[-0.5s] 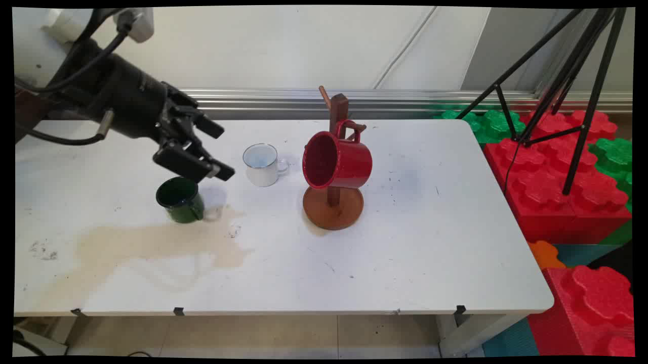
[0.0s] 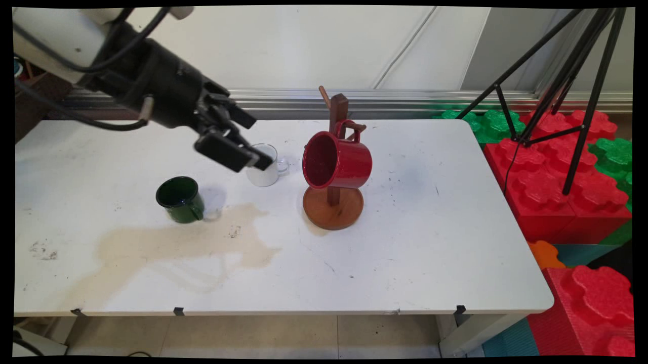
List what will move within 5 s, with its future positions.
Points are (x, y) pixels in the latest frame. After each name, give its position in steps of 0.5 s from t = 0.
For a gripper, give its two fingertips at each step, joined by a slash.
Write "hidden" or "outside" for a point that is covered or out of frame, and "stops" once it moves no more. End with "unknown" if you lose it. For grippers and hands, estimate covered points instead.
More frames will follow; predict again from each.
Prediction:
red mug: (338, 159) (338, 159) (338, 159) (338, 159) (338, 159) (338, 159) (333, 154) (328, 149) (333, 151) (345, 158) (357, 167)
robot gripper: (268, 163)/(252, 123) (299, 171)/(281, 135) (329, 179)/(310, 146) (346, 181)/(327, 151) (353, 180)/(335, 151) (360, 179)/(343, 151) (353, 174)/(341, 154) (346, 168)/(339, 158) (350, 171)/(344, 162) (360, 180)/(354, 171) (369, 191)/(363, 181)

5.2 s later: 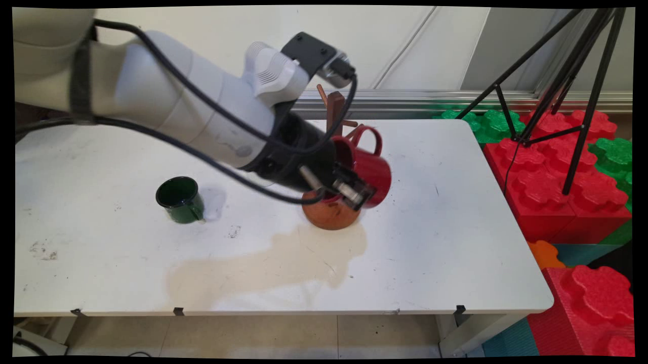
red mug: (357, 173) (310, 181) (278, 177) (248, 172) (222, 167) (227, 175) (238, 183) (247, 190) (253, 195) stops
robot gripper: (369, 198)/(362, 188) (317, 206)/(314, 196) (286, 201)/(283, 191) (256, 194)/(254, 185) (230, 189)/(227, 180) (233, 197)/(232, 188) (241, 204)/(240, 195) (249, 209)/(248, 200) (256, 214)/(255, 205) (258, 221)/(257, 200) (258, 230)/(257, 193)

